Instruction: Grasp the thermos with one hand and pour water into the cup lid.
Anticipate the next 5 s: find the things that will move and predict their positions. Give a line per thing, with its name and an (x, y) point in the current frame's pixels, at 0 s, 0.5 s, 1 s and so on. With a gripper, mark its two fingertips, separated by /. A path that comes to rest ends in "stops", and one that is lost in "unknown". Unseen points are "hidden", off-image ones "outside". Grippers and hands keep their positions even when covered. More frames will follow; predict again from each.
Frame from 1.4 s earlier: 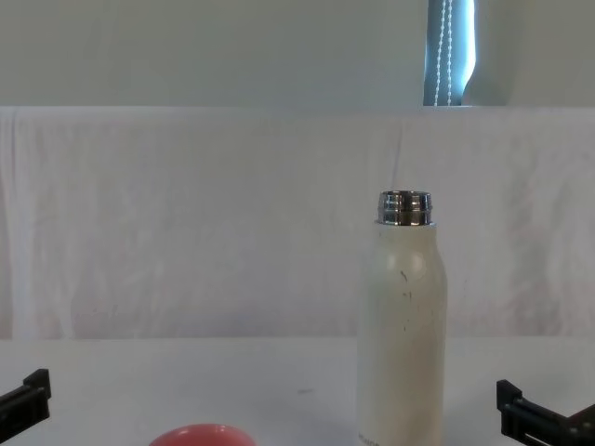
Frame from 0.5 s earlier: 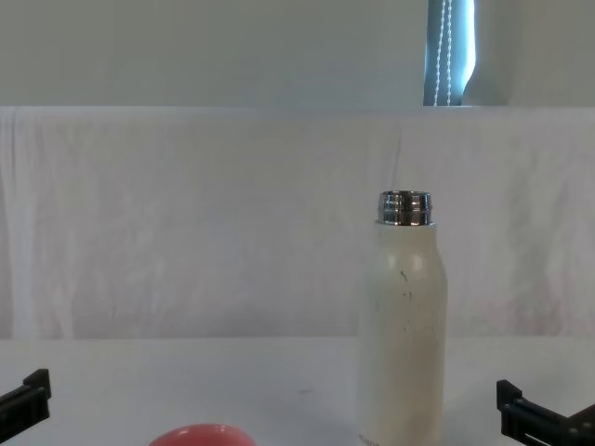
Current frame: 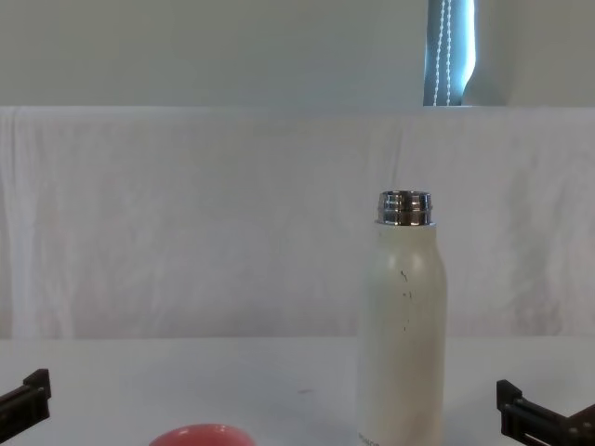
robot's right gripper: (500, 374)/outside (500, 374)/outside (500, 374)/outside (500, 374)/outside (489, 370)/(584, 357) (442, 363)/(530, 352) (414, 356)/(497, 346) (389, 351)/(469, 338) (374, 342)/(453, 330) (366, 334)/(445, 321) (360, 331)/(438, 318)

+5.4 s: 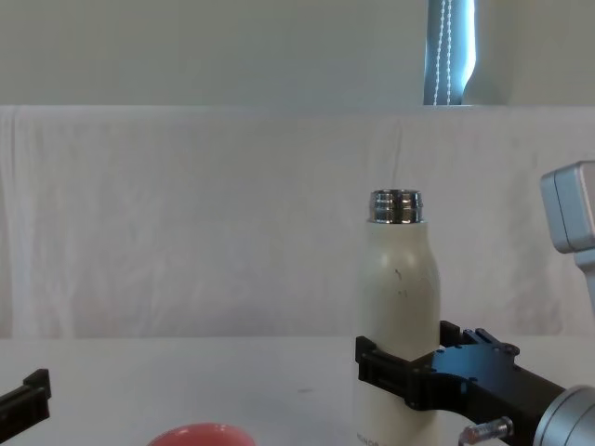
cream thermos bottle: (397, 343) (402, 344) (400, 343) (401, 342) (402, 342) (409, 309) (417, 278) (419, 272) stops
robot's right gripper: (360, 334)/(437, 322) (367, 332)/(443, 320) (357, 328)/(431, 317) (350, 328)/(424, 318) (353, 324)/(423, 316) (359, 295)/(430, 285) (369, 256)/(440, 247) stops

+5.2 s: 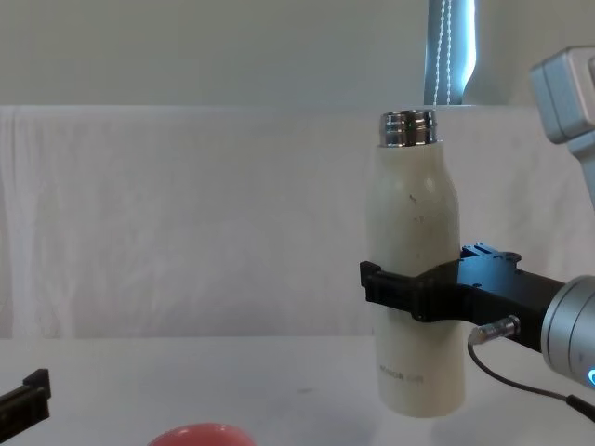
cream thermos bottle: (416, 268) (401, 267) (389, 273) (380, 291) (372, 308) (375, 322) (375, 335) (371, 347) (367, 348) (365, 344) (363, 338)
robot's right gripper: (364, 259)/(435, 241) (349, 278)/(415, 234) (339, 294)/(400, 232) (330, 324)/(380, 245) (334, 348)/(372, 260) (344, 365)/(372, 275) (347, 386)/(364, 292) (346, 396)/(355, 301) (345, 398)/(348, 303) (344, 393)/(344, 299) (343, 387)/(342, 293)

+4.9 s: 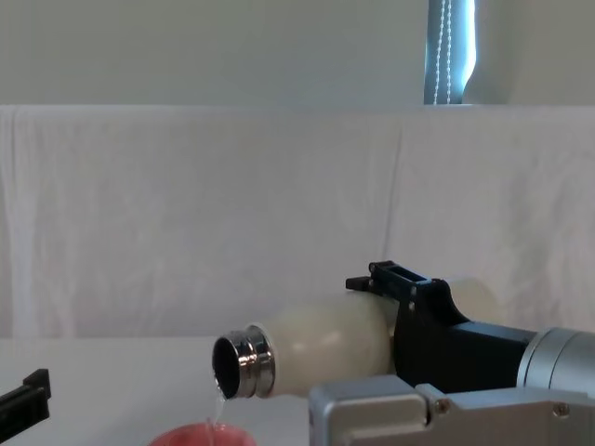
cream thermos bottle: (363, 339) (362, 335) (359, 334) (359, 332) (360, 327) (365, 316) (366, 313) (368, 305) (375, 299) (384, 289) (400, 279)
robot's right gripper: (342, 388)/(342, 294) (344, 384)/(342, 291) (341, 382)/(339, 289) (342, 380)/(339, 287) (339, 375)/(340, 281) (339, 366)/(349, 271) (338, 364)/(348, 269) (336, 354)/(358, 261) (333, 332)/(378, 253) (334, 310)/(393, 250) (347, 283)/(414, 250)

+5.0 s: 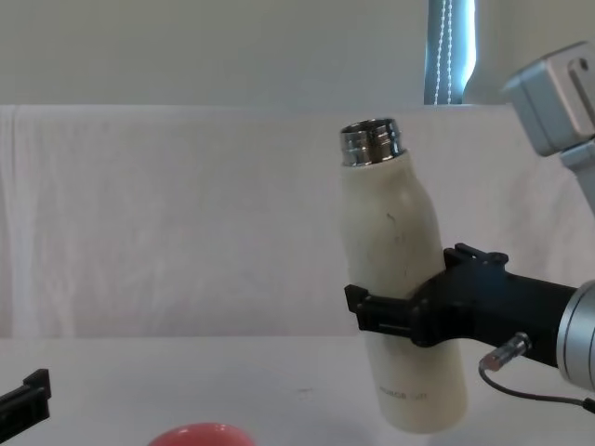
cream thermos bottle: (400, 279) (402, 288) (409, 289) (415, 301) (410, 312) (406, 324) (405, 332) (405, 335) (404, 336) (406, 337) (411, 337)
robot's right gripper: (347, 283)/(414, 250) (351, 276)/(417, 263) (359, 275)/(425, 263) (372, 286)/(438, 272) (365, 292)/(430, 280) (361, 305)/(426, 294) (362, 313)/(426, 301) (360, 317)/(423, 306) (359, 319)/(422, 308) (360, 321)/(427, 310) (369, 323)/(437, 312)

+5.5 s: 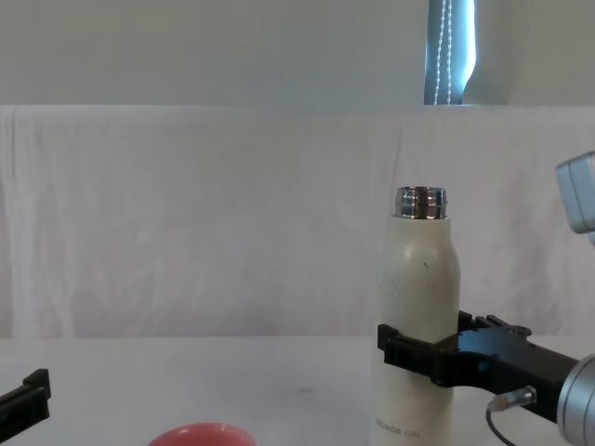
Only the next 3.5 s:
robot's right gripper: (384, 322)/(452, 311) (400, 310)/(471, 299) (439, 324)/(516, 312) (479, 337)/(564, 321) (475, 387)/(563, 369) (456, 410)/(545, 389) (462, 397)/(551, 381) (453, 389)/(542, 374)

